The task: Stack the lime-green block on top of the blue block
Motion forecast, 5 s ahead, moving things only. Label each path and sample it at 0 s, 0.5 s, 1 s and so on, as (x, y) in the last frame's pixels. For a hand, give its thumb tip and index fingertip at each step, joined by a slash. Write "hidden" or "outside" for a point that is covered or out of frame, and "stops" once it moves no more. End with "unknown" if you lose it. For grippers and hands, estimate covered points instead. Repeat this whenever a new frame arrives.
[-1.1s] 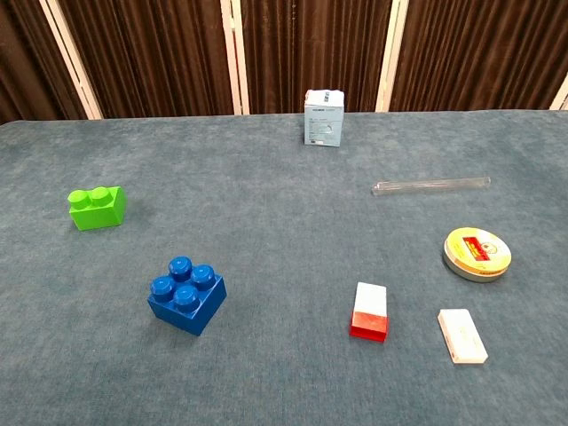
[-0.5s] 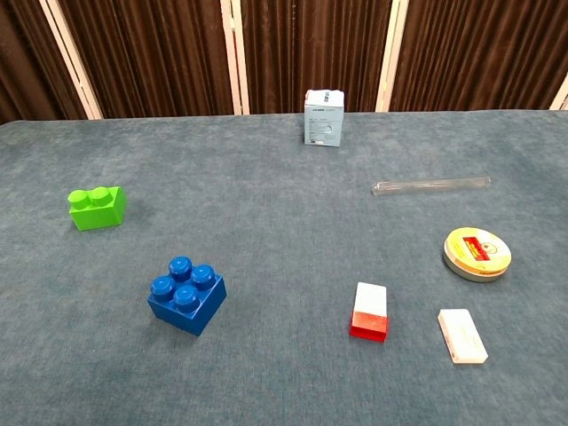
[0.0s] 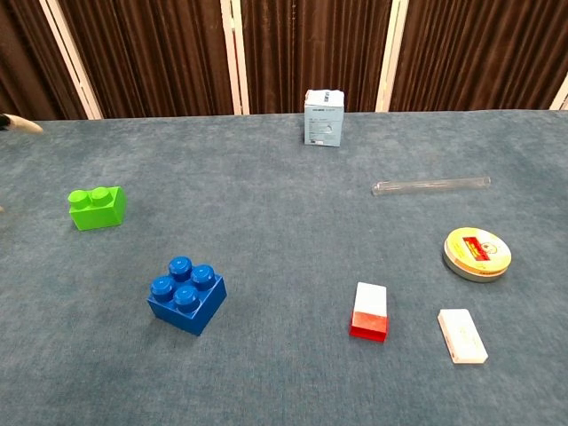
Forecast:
lime-green block: (98, 208) (98, 208) (99, 204) (125, 222) (165, 258) (185, 273) (186, 271) (181, 270) (178, 274) stops
five-fingered robot hand: (3, 210)/(42, 130) (71, 230)/(105, 167) (102, 228)/(127, 181) (123, 247)/(164, 202) (153, 291)/(213, 245) (172, 307)/(233, 263) (174, 305)/(231, 260) (168, 304)/(224, 260) (165, 307)/(221, 263) (164, 308)/(230, 256) (163, 307)/(244, 242)

